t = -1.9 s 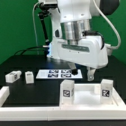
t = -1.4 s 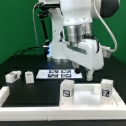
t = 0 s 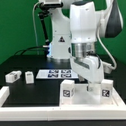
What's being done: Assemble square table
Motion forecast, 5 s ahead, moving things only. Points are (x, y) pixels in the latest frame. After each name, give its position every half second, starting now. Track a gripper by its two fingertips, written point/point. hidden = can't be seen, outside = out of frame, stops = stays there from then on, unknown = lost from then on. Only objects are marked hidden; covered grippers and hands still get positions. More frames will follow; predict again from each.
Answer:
white square tabletop: (87, 96) (87, 96) (88, 96) (86, 95) (79, 93) (75, 92) (77, 90) (74, 89) (70, 88) (67, 89) (76, 93)
gripper: (83, 87)/(90, 91) (85, 88)/(86, 89) (85, 88)/(86, 89) (82, 87)/(84, 88) (66, 86)/(68, 87) (57, 87)/(59, 87) (55, 88)/(57, 88) (52, 90)/(54, 90) (58, 95)/(59, 94) (62, 97)/(63, 96) (71, 102)/(71, 101)

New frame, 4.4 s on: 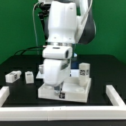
white square tabletop: (66, 88) (74, 92) (83, 94) (88, 95) (88, 96) stops
gripper: (58, 95)/(59, 95) (71, 102)/(71, 101) (79, 104)/(79, 103) (87, 106)/(87, 106) (87, 106)/(86, 104) (87, 108)/(85, 101) (87, 109)/(84, 100) (76, 90)/(75, 84) (43, 69)/(51, 65) (41, 69)/(55, 67) (24, 71)/(43, 68)

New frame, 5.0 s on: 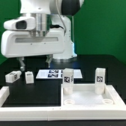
white table leg: (29, 77) (29, 77) (29, 77) (29, 77) (29, 77) (29, 77) (29, 77) (29, 77) (31, 77) (33, 74) (35, 68)
gripper: (24, 71)/(43, 68) (22, 73)/(41, 71) (28, 74)/(46, 71) (30, 72)/(45, 69) (27, 74)/(42, 70) (24, 75)/(39, 72) (23, 78)/(38, 76) (25, 79)/(37, 78) (28, 79)/(34, 78) (29, 75)/(36, 75) (31, 65)/(38, 64)

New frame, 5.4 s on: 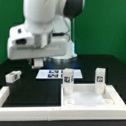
white table leg: (37, 63) (39, 59) (64, 63) (84, 68) (93, 73) (106, 78) (106, 80) (107, 84) (109, 87) (107, 88) (107, 90)
gripper: (35, 63)/(43, 62) (34, 60)/(42, 60) (62, 62)/(72, 62) (79, 65)/(89, 65) (85, 69)/(95, 69) (101, 76)/(111, 75) (101, 79)/(111, 78) (102, 83)/(112, 82) (105, 84)/(115, 83) (103, 86)/(113, 85) (102, 88)/(112, 87)

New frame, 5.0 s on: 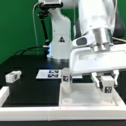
white table leg: (107, 90) (107, 90) (107, 90) (107, 90) (107, 90) (107, 90) (105, 90) (109, 91) stops
gripper: (102, 88)/(112, 87) (97, 89)/(118, 86) (96, 87)/(117, 84) (95, 85)/(117, 82) (93, 87)/(114, 84) (96, 89)/(112, 86) (99, 88)/(110, 88) (105, 87)/(114, 90) (108, 87)/(114, 91) (104, 86)/outside (98, 89)/(121, 88)

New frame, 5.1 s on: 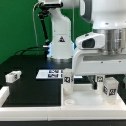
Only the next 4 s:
gripper: (98, 89)/(121, 88) (104, 89)/(115, 89) (102, 88)/(111, 91) (103, 87)/(108, 91) (103, 86)/(120, 91) (100, 87)/(123, 90) (101, 88)/(121, 89) (105, 87)/(115, 89) (108, 87)/(113, 91)

